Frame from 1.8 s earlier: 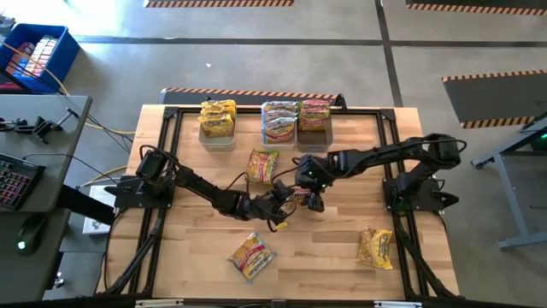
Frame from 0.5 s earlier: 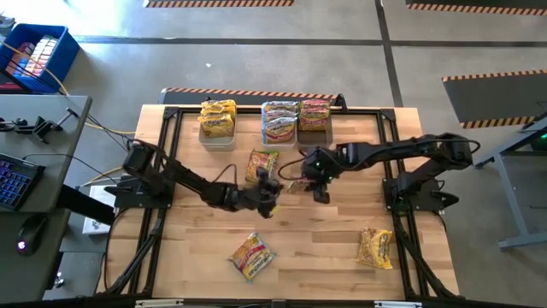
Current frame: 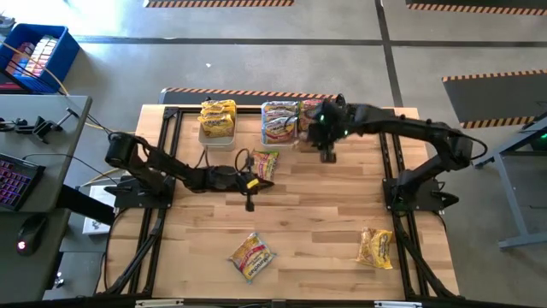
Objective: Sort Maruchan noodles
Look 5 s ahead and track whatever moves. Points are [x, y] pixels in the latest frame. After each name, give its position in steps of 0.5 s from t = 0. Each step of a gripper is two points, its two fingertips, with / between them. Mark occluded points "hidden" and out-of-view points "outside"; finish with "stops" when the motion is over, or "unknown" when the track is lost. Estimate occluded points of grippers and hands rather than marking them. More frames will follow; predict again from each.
red Maruchan noodle packet: [309, 140] [311, 126] [311, 126] [310, 126] [310, 129] [311, 132] [311, 136] [310, 140] stops
robot's right gripper: [312, 146]/[312, 141] [317, 127]/[316, 122] [313, 126]/[313, 122] [312, 127]/[312, 121] [313, 129]/[313, 119] [310, 126]/[310, 116] [313, 141]/[313, 138] [311, 141]/[311, 141] [310, 142]/[310, 141] [310, 141]/[311, 132] [316, 142]/[318, 133]

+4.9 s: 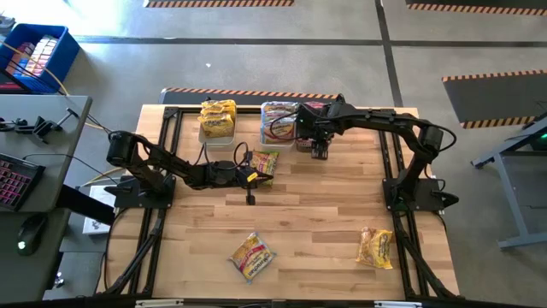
red Maruchan noodle packet: [309, 141] [309, 140] [309, 139] [311, 136] [312, 132] stops
robot's left gripper: [273, 178]/[273, 178] [273, 178]/[273, 178] [273, 178]/[273, 178] [273, 178]/[273, 178] [273, 178]/[273, 178] [273, 178]/[273, 178] [273, 178]/[273, 178] [273, 178]/[273, 178] [273, 178]/[273, 179] [267, 210]/[267, 211] [264, 236]/[261, 241]
robot's right gripper: [316, 144]/[317, 135] [312, 142]/[313, 134] [309, 139]/[310, 136] [309, 134]/[309, 134] [308, 120]/[308, 120] [312, 114]/[312, 114] [318, 105]/[319, 102] [304, 112]/[304, 112] [309, 128]/[309, 128] [307, 161]/[307, 161] [306, 170]/[306, 170]

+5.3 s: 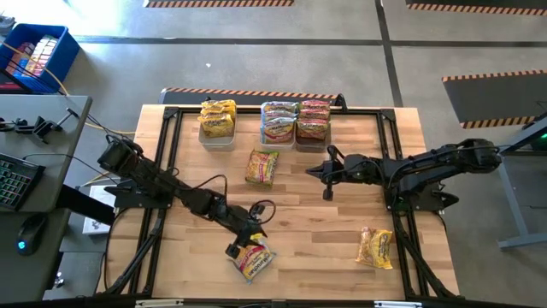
blue-edged Maruchan noodle packet: [252, 257] [252, 258] [252, 262] [256, 256] [268, 229] [270, 205] [268, 197] [272, 205] [278, 214] [282, 218] [288, 221]
robot's left gripper: [267, 238]/[262, 246] [272, 242]/[266, 251] [267, 255]/[263, 259] [268, 246]/[268, 246] [273, 215]/[273, 215] [274, 205]/[274, 205] [268, 201]/[268, 202] [258, 204]/[258, 205] [277, 221]/[277, 221] [263, 212]/[263, 212] [275, 230]/[275, 230]
robot's right gripper: [305, 172]/[305, 172] [305, 172]/[305, 172] [305, 172]/[305, 172] [308, 162]/[308, 162] [302, 192]/[304, 183] [285, 209]/[286, 197] [278, 212]/[278, 199] [277, 215]/[277, 211] [292, 204]/[292, 204] [297, 200]/[297, 200] [280, 190]/[280, 190]

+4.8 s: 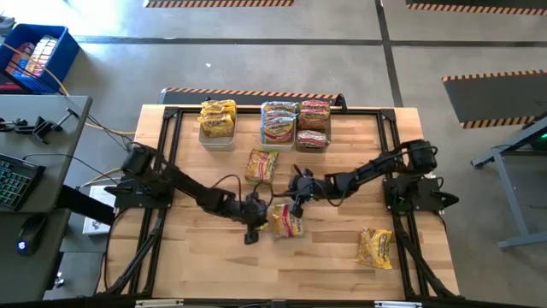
blue-edged Maruchan noodle packet: [286, 221] [291, 222] [296, 223] [295, 224] [292, 224] [291, 219] [291, 216] [291, 216] [288, 199] [283, 171] [278, 142]
robot's left gripper: [267, 223]/[267, 223] [276, 234]/[276, 234] [283, 210]/[283, 212] [287, 201]/[288, 209] [289, 208]/[289, 213] [290, 205]/[290, 205] [289, 202]/[289, 202] [290, 200]/[290, 200] [290, 199]/[290, 199] [270, 192]/[270, 196] [251, 192]/[251, 192]
robot's right gripper: [284, 193]/[284, 193] [298, 198]/[298, 198] [322, 231]/[322, 231] [315, 227]/[315, 227] [312, 226]/[312, 226] [320, 213]/[320, 213] [310, 209]/[311, 205] [295, 215]/[295, 204] [286, 215]/[287, 207] [285, 206]/[285, 202] [284, 161]/[284, 156]

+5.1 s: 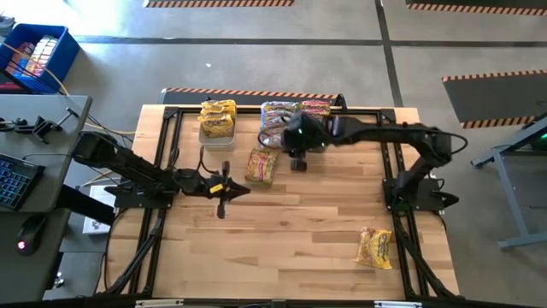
green-edged Maruchan noodle packet: [262, 166] [262, 166] [262, 166] [262, 166] [262, 166] [262, 166] [262, 166] [266, 168] [271, 170] [276, 172] [274, 180]
robot's left gripper: [251, 192]/[251, 192] [251, 192]/[251, 192] [251, 192]/[251, 192] [251, 192]/[251, 192] [251, 192]/[251, 192] [252, 191]/[252, 192] [246, 171]/[247, 172] [256, 182]/[256, 182] [286, 204]/[286, 204] [273, 187]/[273, 187] [264, 181]/[265, 185]
robot's right gripper: [283, 152]/[283, 147] [284, 138]/[283, 133] [282, 139]/[282, 133] [280, 134]/[279, 126] [277, 133]/[277, 132] [287, 123]/[287, 123] [301, 145]/[301, 145] [302, 162]/[302, 162] [298, 173]/[300, 169] [289, 176]/[291, 173] [282, 193]/[282, 193]

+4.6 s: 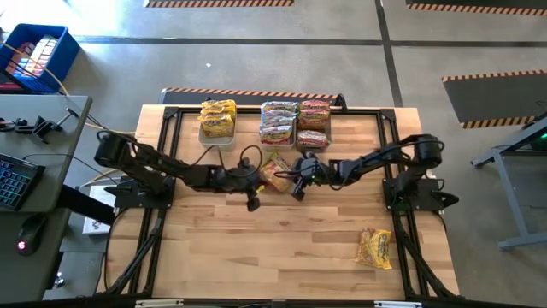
green-edged Maruchan noodle packet: [277, 173] [273, 182] [270, 192] [270, 196] [271, 198] [273, 200] [276, 196] stops
robot's left gripper: [269, 185]/[269, 185] [264, 181]/[265, 185] [261, 171]/[266, 179] [265, 176]/[269, 184] [270, 184]/[271, 188] [272, 186]/[272, 186] stops
robot's right gripper: [287, 176]/[288, 175] [282, 197]/[282, 197] [283, 202]/[283, 201] [283, 201]/[283, 201] [282, 201]/[282, 201] [291, 199]/[291, 190] [296, 189]/[296, 178] [293, 182]/[294, 172] [293, 183]/[295, 172] [293, 184]/[297, 168] [287, 189]/[289, 173]

